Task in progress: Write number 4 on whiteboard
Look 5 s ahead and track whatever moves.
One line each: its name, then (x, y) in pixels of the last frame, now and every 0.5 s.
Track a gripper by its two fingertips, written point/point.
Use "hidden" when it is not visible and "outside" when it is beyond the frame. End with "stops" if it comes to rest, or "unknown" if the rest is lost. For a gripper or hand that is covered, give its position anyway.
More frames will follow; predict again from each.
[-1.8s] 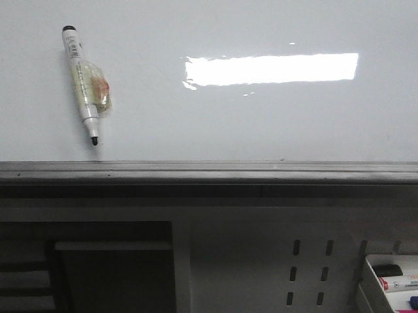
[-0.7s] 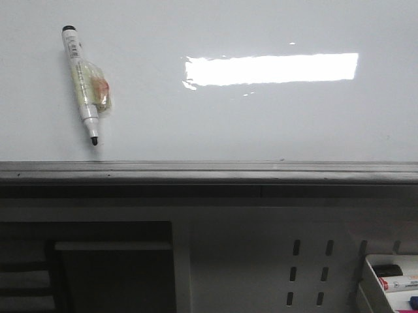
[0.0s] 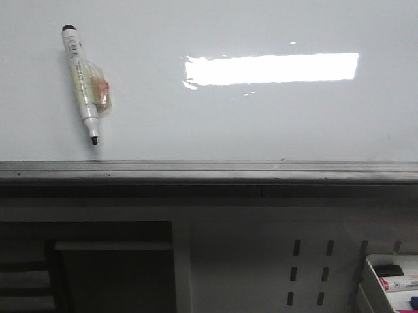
white marker with black tip and taped red magnet: (82, 85) (82, 85) (82, 85) (82, 85) (82, 85) (82, 85) (82, 85) (85, 85) (99, 84) (98, 72) (81, 34)
left gripper: outside outside outside outside outside outside (28, 60)/(14, 12) (106, 83)/(78, 27) (119, 95)/(110, 48) (112, 83)/(101, 32) (98, 45)/(86, 7)

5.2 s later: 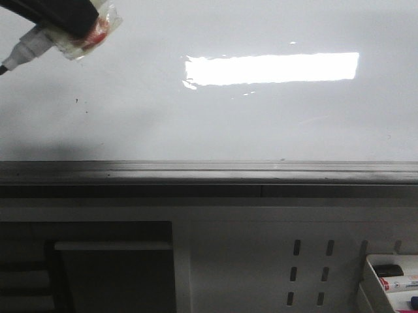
white marker with black tip and taped red magnet: (72, 16) (100, 24) (180, 42) (178, 43) (178, 43) (177, 42) (181, 54) (233, 43) (278, 27) (263, 37) (249, 46)
left gripper: (90, 27)/(80, 0) (106, 44)/(100, 7) (170, 77)/(167, 25) (167, 78)/(163, 26) (167, 78)/(163, 26) (167, 78)/(163, 26) (169, 57)/(172, 18) outside outside outside outside
right gripper: outside (361, 12)/(376, 0) (261, 8)/(278, 0) (223, 52)/(238, 29) (196, 55)/(216, 36) (196, 52)/(218, 40) (201, 57)/(224, 46) (248, 44)/(269, 43) (286, 29)/(305, 38) (267, 38)/(287, 45) (248, 47)/(269, 52)

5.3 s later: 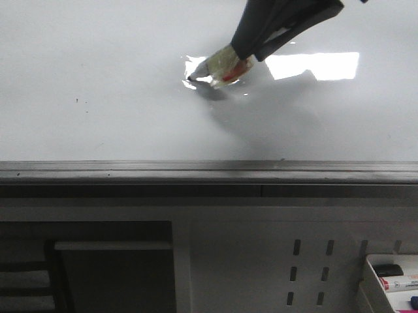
white marker with black tip and taped red magnet: (240, 52) (264, 65) (258, 53) (253, 74) (247, 38) (238, 0) (248, 0) (250, 0) (251, 0) (252, 0) (247, 0)
left gripper: outside outside outside outside outside (123, 34)/(134, 0) (165, 48)/(165, 0) (177, 54)/(173, 8) (198, 56)/(201, 19) (204, 52)/(207, 17) (199, 50)/(199, 12)
right gripper: (236, 52)/(258, 56) (262, 63)/(284, 66) (257, 53)/(278, 56) (249, 73)/(271, 76) outside outside outside outside outside outside outside

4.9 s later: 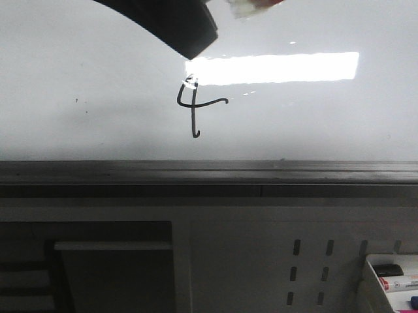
white marker with black tip and taped red magnet: (253, 0) (222, 0) (27, 16) (4, 52) (14, 48) (10, 60) (10, 53) (7, 54) stops
left gripper: (204, 48)/(206, 13) (175, 57)/(170, 10) (14, 74)/(0, 33) (5, 114)/(1, 73) (24, 106)/(24, 63) (37, 104)/(27, 61) outside outside outside outside outside

